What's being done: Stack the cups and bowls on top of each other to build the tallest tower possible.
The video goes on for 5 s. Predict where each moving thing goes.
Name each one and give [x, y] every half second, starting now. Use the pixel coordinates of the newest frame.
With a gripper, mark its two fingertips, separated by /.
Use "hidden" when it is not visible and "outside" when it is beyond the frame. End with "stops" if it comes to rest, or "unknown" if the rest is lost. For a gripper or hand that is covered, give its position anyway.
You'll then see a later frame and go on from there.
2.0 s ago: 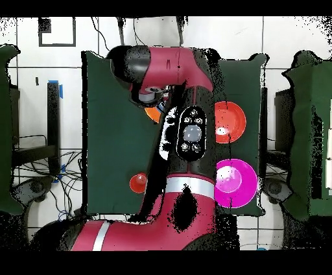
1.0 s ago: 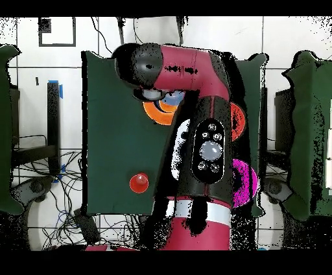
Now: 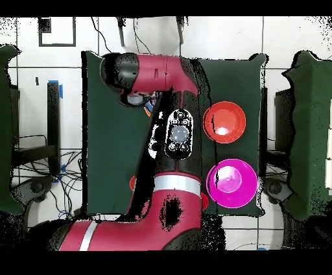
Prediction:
translucent blue bowl: [162, 101] [158, 107] hidden hidden hidden hidden [181, 134] hidden hidden [176, 137] [176, 137]
gripper: [146, 99]/[146, 99] [146, 111]/[146, 111] [147, 108]/[147, 108] [151, 103]/[151, 103] [155, 99]/[155, 99] [151, 97]/[161, 96] [151, 97]/[162, 95] [151, 97]/[162, 95] [153, 97]/[165, 96] [172, 107]/[184, 108] [186, 131]/[197, 133]

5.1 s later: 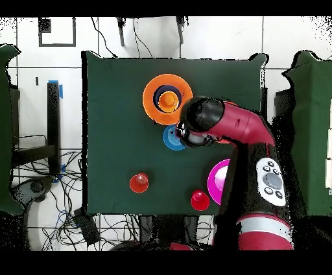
gripper: [185, 138]/[196, 141] [173, 155]/[183, 158] [172, 158]/[182, 159] [176, 163]/[185, 162] [177, 165]/[185, 163] [177, 164]/[186, 162] [177, 164]/[186, 162] [180, 157]/[189, 155] [188, 145]/[198, 143] [195, 136]/[205, 135] [189, 129]/[199, 128]

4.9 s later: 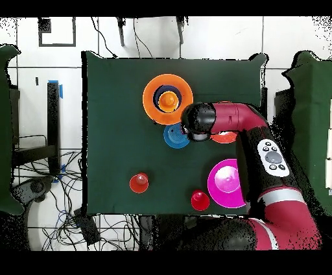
translucent blue bowl: [177, 135] [177, 135] [177, 135] [176, 135] [176, 135] [176, 135] [173, 140] [177, 141] [176, 141] [165, 136] [161, 135]
gripper: [189, 129]/[199, 128] [182, 125]/[192, 124] [181, 129]/[191, 127] [180, 133]/[189, 132] [182, 132]/[188, 131] [182, 132]/[188, 131] [186, 140]/[186, 140] [192, 143]/[192, 143] [190, 143]/[190, 143] [178, 141]/[178, 141] [176, 137]/[176, 137]

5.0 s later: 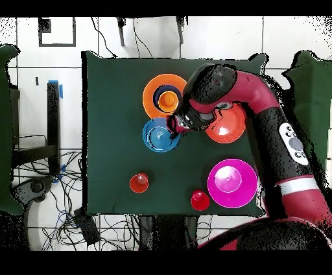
translucent blue bowl: [161, 135] [179, 133] [180, 123] [168, 98] [159, 83] [160, 80] [167, 80] [176, 87] [176, 92] [174, 92] [177, 94]
gripper: [175, 138]/[175, 138] [192, 132]/[192, 132] [194, 121]/[194, 121] [180, 91]/[180, 91] [167, 75]/[167, 75] [173, 75]/[173, 75] [181, 76]/[181, 76] [190, 85]/[190, 85] [190, 89]/[190, 89] [187, 90]/[187, 90] [190, 91]/[190, 91]

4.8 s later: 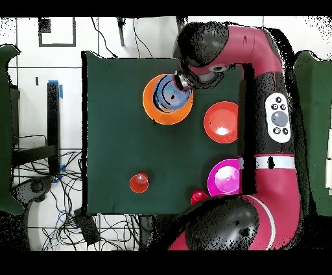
translucent blue bowl: [173, 92] [181, 96] [184, 101] [179, 106] [174, 110] [172, 110] [169, 108] stops
gripper: [187, 90]/[187, 90] [196, 94]/[196, 94] [200, 100]/[200, 100] [192, 103]/[192, 103] [188, 108]/[188, 108] [186, 107]/[186, 107] [183, 104]/[183, 104] [181, 104]/[181, 104] stops

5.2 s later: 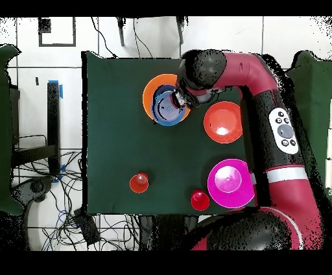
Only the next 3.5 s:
translucent blue bowl: [169, 108] [171, 107] [180, 116] [181, 115] [174, 110] [172, 108] [172, 105] [170, 103]
gripper: [182, 105]/[182, 105] [184, 104]/[184, 104] [179, 106]/[189, 102] [179, 106]/[189, 102] [182, 103]/[187, 101] [185, 102]/[185, 102] [185, 99]/[185, 99] [179, 97]/[179, 97]

